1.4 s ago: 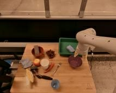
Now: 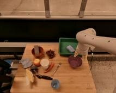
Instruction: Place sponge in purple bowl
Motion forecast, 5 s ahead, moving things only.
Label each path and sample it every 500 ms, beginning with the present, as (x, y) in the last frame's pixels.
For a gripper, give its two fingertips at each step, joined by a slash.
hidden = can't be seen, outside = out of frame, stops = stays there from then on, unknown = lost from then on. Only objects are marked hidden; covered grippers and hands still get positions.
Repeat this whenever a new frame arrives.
robot's right gripper: (76, 56)/(87, 61) (76, 56)/(87, 61) (76, 56)/(87, 60) (69, 49)/(79, 52) (63, 46)/(74, 48) (65, 46)/(75, 48) (70, 45)/(79, 47) (71, 45)/(80, 48) (71, 46)/(80, 48) (70, 47)/(79, 49) (69, 48)/(77, 50)

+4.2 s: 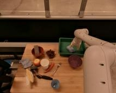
light blue sponge: (71, 49) (71, 49) (71, 49) (71, 49) (71, 48) (73, 46) (76, 45) (76, 51) (76, 57) (76, 61) (77, 59)
robot's right gripper: (71, 47)/(79, 49) (70, 47)/(78, 49) (69, 49)/(77, 50) (70, 50)/(75, 51) (73, 50)/(73, 50) (73, 47)/(74, 47) (77, 46)/(78, 46) (78, 51)/(78, 52) (76, 58)/(79, 59) (73, 61)/(83, 65) (73, 58)/(84, 63)

